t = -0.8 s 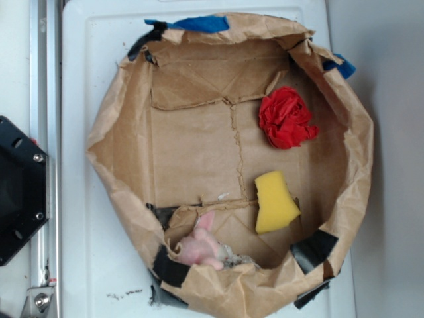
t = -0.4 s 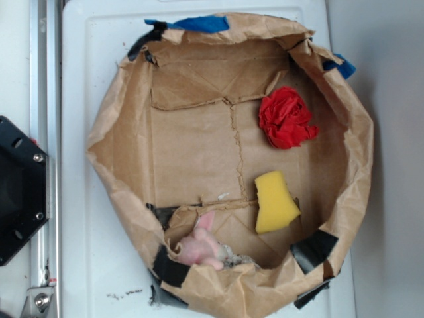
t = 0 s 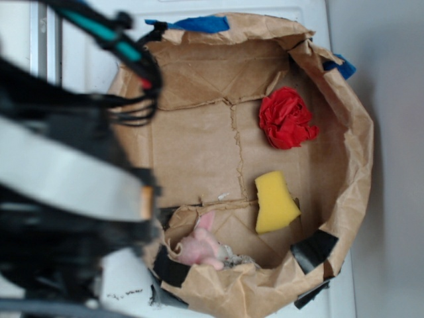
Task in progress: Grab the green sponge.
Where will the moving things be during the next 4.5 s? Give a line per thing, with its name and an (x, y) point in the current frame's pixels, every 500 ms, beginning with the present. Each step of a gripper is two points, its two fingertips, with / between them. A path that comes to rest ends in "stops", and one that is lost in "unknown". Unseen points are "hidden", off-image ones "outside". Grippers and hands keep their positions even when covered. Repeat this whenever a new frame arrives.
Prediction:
black robot gripper: (89, 242)/(99, 152) (140, 225)/(154, 142) (191, 207)/(208, 131) (234, 196)/(253, 125) (242, 206)/(258, 137) (250, 217)/(264, 150) (259, 225)/(272, 163) (269, 222)/(279, 180) (274, 218)/(282, 182) (276, 215)/(285, 179)

